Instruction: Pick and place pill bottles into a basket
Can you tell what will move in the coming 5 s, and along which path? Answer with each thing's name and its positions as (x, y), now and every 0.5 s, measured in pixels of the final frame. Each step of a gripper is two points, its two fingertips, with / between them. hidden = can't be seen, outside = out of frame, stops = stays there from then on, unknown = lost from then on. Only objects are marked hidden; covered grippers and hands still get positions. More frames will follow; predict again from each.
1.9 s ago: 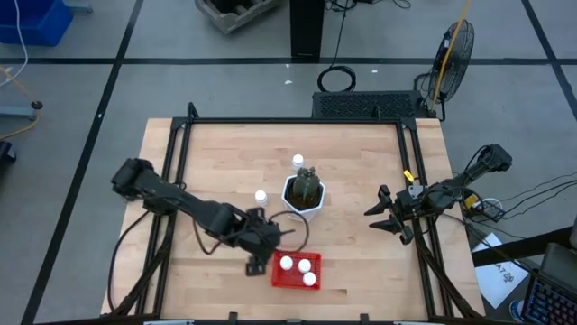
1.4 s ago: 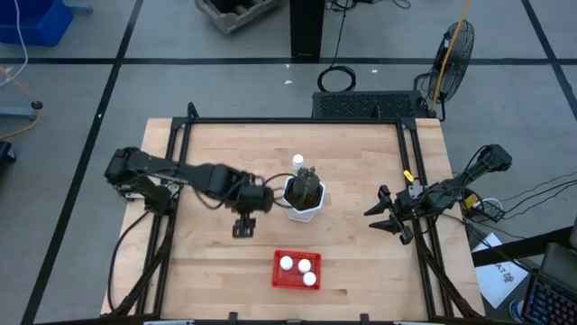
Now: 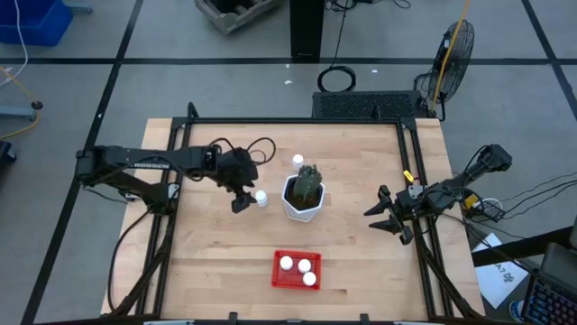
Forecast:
white pill bottle: (261, 198) (261, 198) (261, 198) (261, 198) (261, 198) (261, 198) (259, 212) (257, 226) (257, 241) (262, 255) (279, 267)
robot's left gripper: (254, 186)/(256, 201) (257, 187)/(260, 201) (257, 187)/(261, 201) (260, 189)/(264, 203) (263, 190)/(266, 204) (263, 192)/(266, 203) (262, 197)/(265, 205) (259, 219)/(261, 227) (255, 246)/(253, 255) (266, 247)/(264, 259) (289, 267)/(286, 279)

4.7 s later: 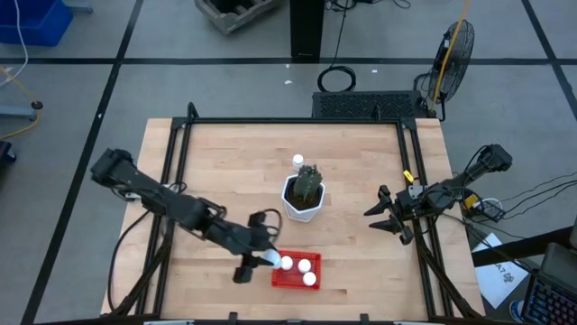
white pill bottle: (271, 259) (285, 272) hidden hidden hidden hidden hidden (292, 276) stops
robot's left gripper: (276, 253)/(274, 264) (296, 272)/(293, 283) (297, 268)/(295, 280) (295, 272)/(292, 283) (297, 267)/(294, 278) (297, 269)/(294, 281) (298, 269)/(295, 285) (292, 262)/(289, 281) (263, 209)/(267, 225) (242, 144)/(251, 155) (272, 128)/(277, 138)

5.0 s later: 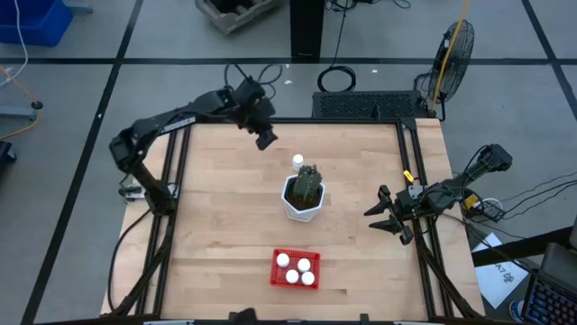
white pill bottle: (298, 162) (298, 162) (298, 162) (298, 162) (298, 162) (297, 162) (297, 160) (280, 158) (264, 172) (264, 216) (276, 253)
robot's left gripper: (272, 128)/(277, 138) (286, 149)/(286, 158) (289, 156)/(288, 164) (295, 151)/(294, 164) (298, 154)/(297, 168) (300, 157)/(299, 168) (299, 156)/(300, 164) (282, 150)/(283, 157) (266, 160)/(267, 168) (264, 205)/(266, 215) (288, 249)/(287, 260)

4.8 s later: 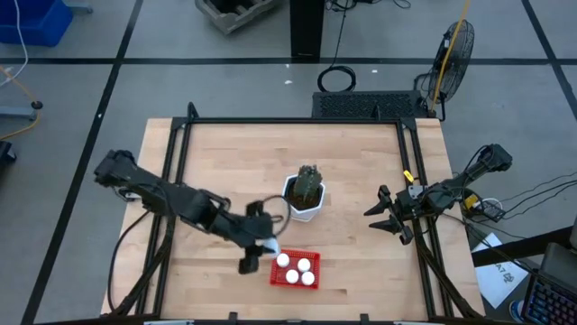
white pill bottle: (270, 247) (287, 263) (291, 263) (295, 263) (296, 264) (295, 264) (294, 261) (294, 261) (294, 262) hidden hidden
robot's left gripper: (276, 236)/(276, 248) (293, 255)/(292, 266) (299, 250)/(297, 261) (301, 254)/(299, 265) (301, 254)/(299, 265) (298, 256)/(296, 267) (300, 252)/(298, 263) (299, 251)/(297, 262) (300, 252)/(298, 263) (300, 257)/(298, 268) (299, 258)/(297, 269)

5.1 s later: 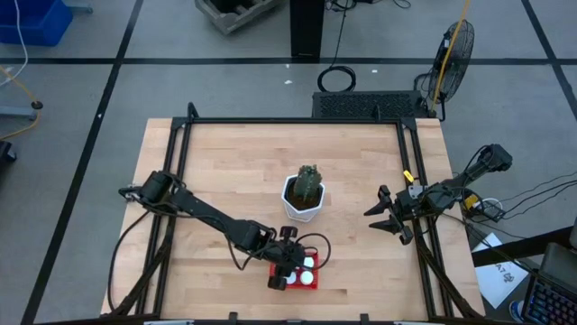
robot's left gripper: (299, 258)/(297, 269) (301, 254)/(299, 268) (285, 249)/(285, 250) (235, 202)/(235, 203) (214, 196)/(214, 200) (221, 200)/(220, 203) stops

